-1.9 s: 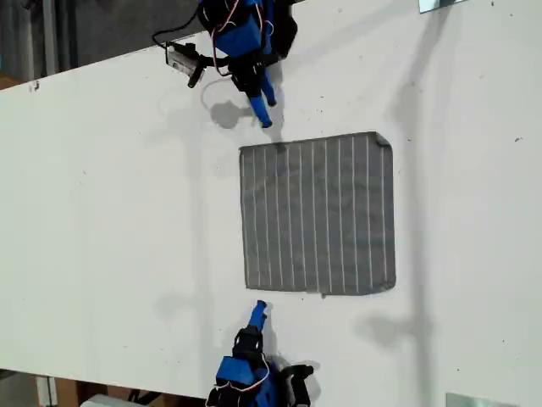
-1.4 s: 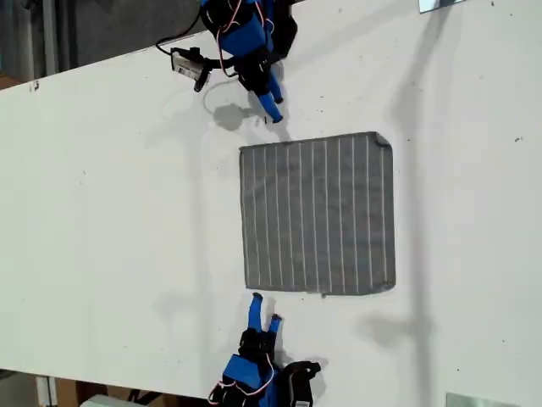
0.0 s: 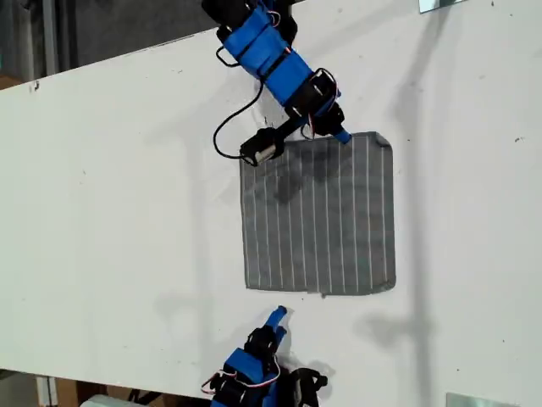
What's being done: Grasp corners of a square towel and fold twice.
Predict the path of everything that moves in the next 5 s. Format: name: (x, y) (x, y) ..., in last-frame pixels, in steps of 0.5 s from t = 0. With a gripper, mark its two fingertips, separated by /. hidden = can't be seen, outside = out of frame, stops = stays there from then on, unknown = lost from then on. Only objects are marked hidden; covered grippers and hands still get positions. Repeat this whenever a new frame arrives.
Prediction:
gray striped towel: (318, 215) (318, 215) (319, 214) (319, 213) (319, 211) (317, 211) (317, 211) (316, 211) (316, 211) (313, 212) (306, 215)
robot's left gripper: (283, 325)/(284, 312) (286, 320)/(287, 308) (288, 317)/(290, 305) (292, 316)/(294, 304) (304, 309)/(310, 297) (344, 279)/(354, 267) (372, 280)/(383, 268) (381, 277)/(389, 263) (391, 273)/(395, 258) (394, 264)/(394, 257) (377, 279)/(377, 278)
robot's right gripper: (321, 109)/(304, 85) (345, 133)/(329, 112) (358, 130)/(342, 108) (374, 137)/(367, 128) (371, 134)/(371, 133) (363, 133)/(363, 133) (363, 133)/(363, 133) (360, 132)/(360, 131) (360, 132)/(360, 132) (359, 133)/(359, 133) (355, 136)/(355, 136)

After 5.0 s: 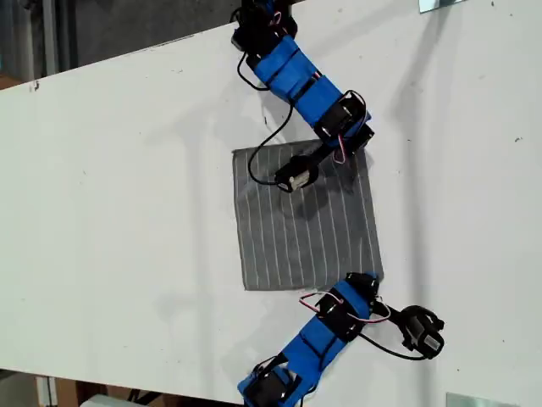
gray striped towel: (306, 215) (292, 216) (277, 217) (264, 217) (243, 216) (240, 217) (245, 217) (253, 218) (254, 219) (255, 218) (256, 211)
robot's left gripper: (377, 279)/(377, 278) (337, 288)/(337, 287) (301, 280)/(301, 280) (257, 290)/(257, 290) (217, 286)/(217, 286) (212, 286)/(212, 286) (225, 286)/(225, 286) (250, 292)/(250, 291) (248, 293)/(251, 271) (241, 294)/(243, 273) (240, 323)/(239, 304)
robot's right gripper: (355, 136)/(355, 136) (336, 133)/(336, 132) (294, 146)/(294, 146) (246, 149)/(246, 149) (217, 152)/(217, 152) (211, 154)/(211, 153) (229, 149)/(229, 149) (250, 147)/(250, 147) (251, 144)/(240, 119) (242, 136)/(233, 111) (249, 140)/(241, 120)

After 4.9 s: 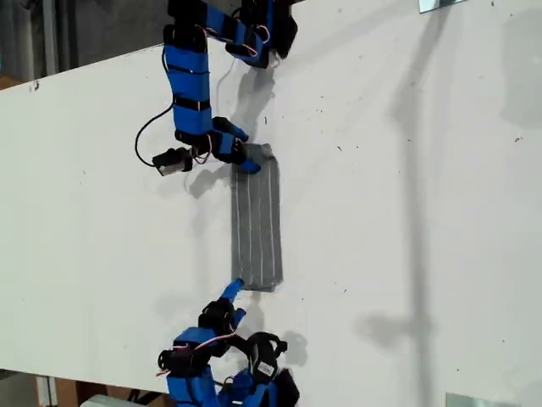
gray striped towel: (256, 218) (256, 193) (255, 184) (254, 199) (254, 209) stops
robot's left gripper: (241, 312)/(242, 292) (255, 338)/(250, 322) (263, 335)/(257, 321) (263, 333)/(256, 321) (262, 333)/(255, 321) (262, 333)/(255, 322) (268, 328)/(262, 317) (273, 320)/(272, 309) (273, 316)/(272, 306) (272, 315)/(276, 308) (272, 314)/(276, 309)
robot's right gripper: (247, 140)/(238, 117) (254, 129)/(248, 116) (253, 109)/(253, 109) (227, 165)/(227, 164) (238, 214)/(238, 213) (210, 213)/(202, 194) (236, 154)/(237, 138) (287, 137)/(285, 115) (284, 114)/(284, 96) (261, 104)/(269, 80) (265, 103)/(270, 87)

